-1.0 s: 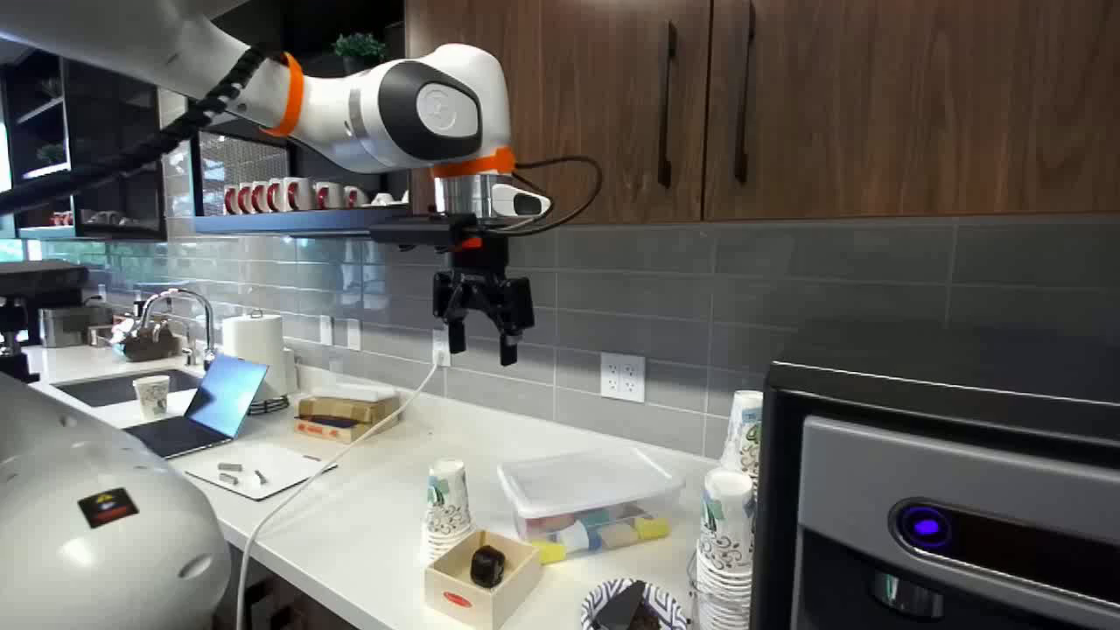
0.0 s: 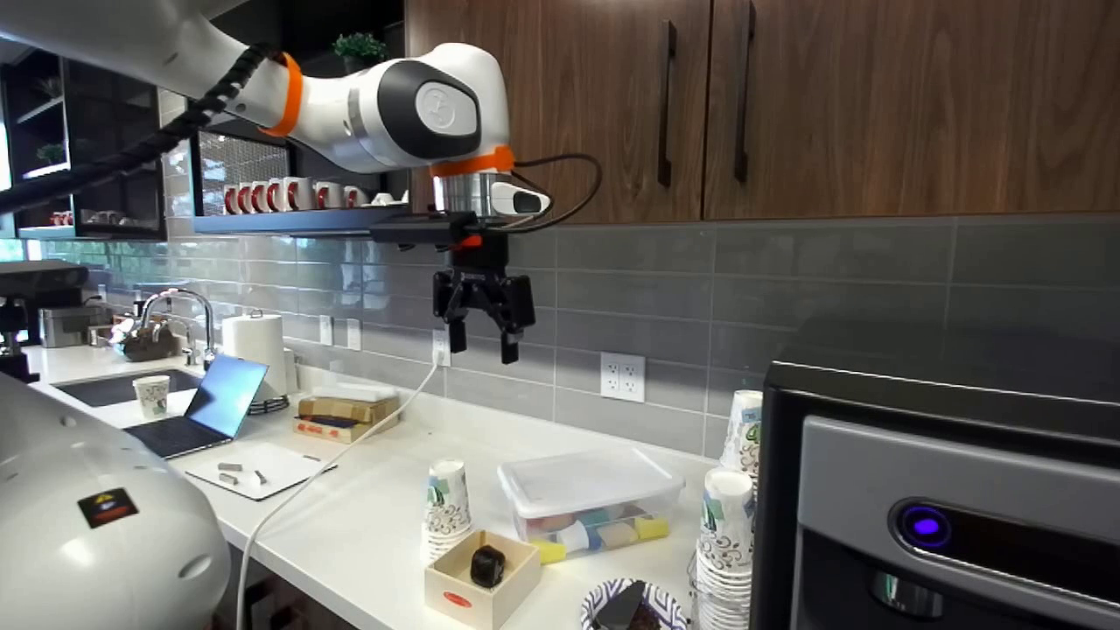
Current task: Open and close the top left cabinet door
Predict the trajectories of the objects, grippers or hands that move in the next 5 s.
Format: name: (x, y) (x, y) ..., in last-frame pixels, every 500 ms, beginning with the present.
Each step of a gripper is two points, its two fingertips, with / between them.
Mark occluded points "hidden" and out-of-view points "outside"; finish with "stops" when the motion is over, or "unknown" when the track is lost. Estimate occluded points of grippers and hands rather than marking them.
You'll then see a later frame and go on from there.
brown wooden cabinet door with black handle: (558, 112) (558, 112) (558, 112) (558, 112) (558, 112) (558, 112) (558, 112) (558, 112) (556, 112) (540, 111) (521, 110)
gripper: (511, 363)/(462, 353) (541, 293)/(495, 302) (583, 198)/(544, 224) (623, 133)/(586, 169) (655, 95)/(621, 136) (675, 87)/(643, 127) (692, 90)/(662, 126) (703, 81)/(675, 116) (696, 83)/(672, 115) (659, 67)/(648, 103) (592, 51)/(600, 97)

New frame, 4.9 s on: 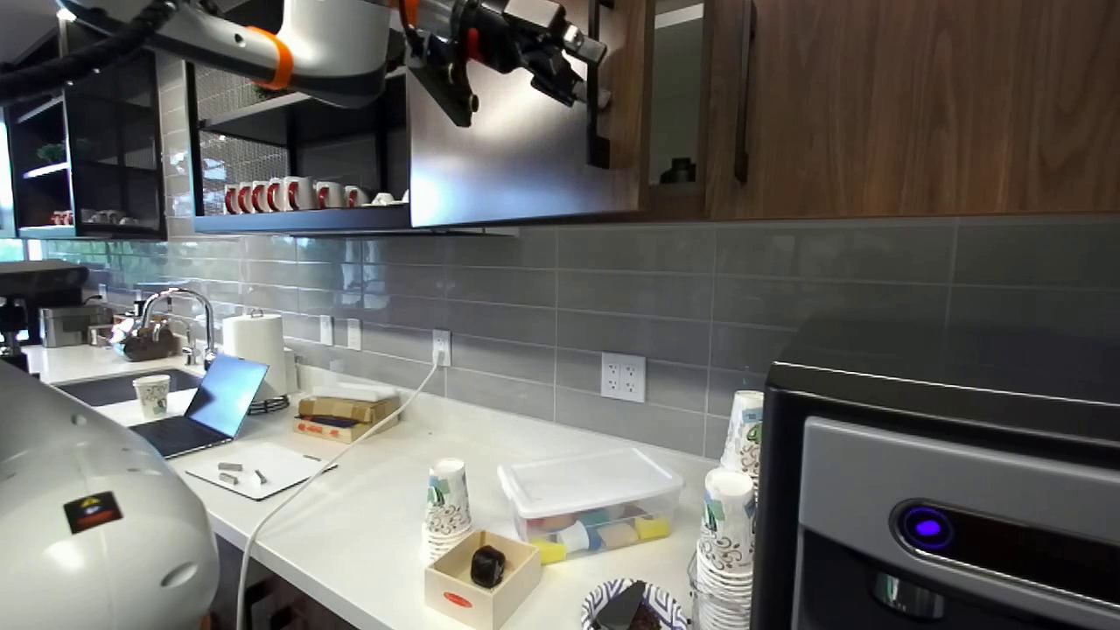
brown wooden cabinet door with black handle: (527, 110) (487, 109) (448, 108) (414, 107) (401, 107) (403, 106) (426, 105) (463, 106) (498, 107) (526, 109) (547, 111)
gripper: (603, 52)/(608, 97) (503, 48)/(537, 106) (398, 28)/(458, 94) (329, 17)/(402, 89) (302, 12)/(380, 87) (306, 11)/(382, 87) (342, 7)/(412, 83) outside/(491, 57) outside/(569, 55) (631, 15)/(604, 63) (642, 62)/(604, 92)

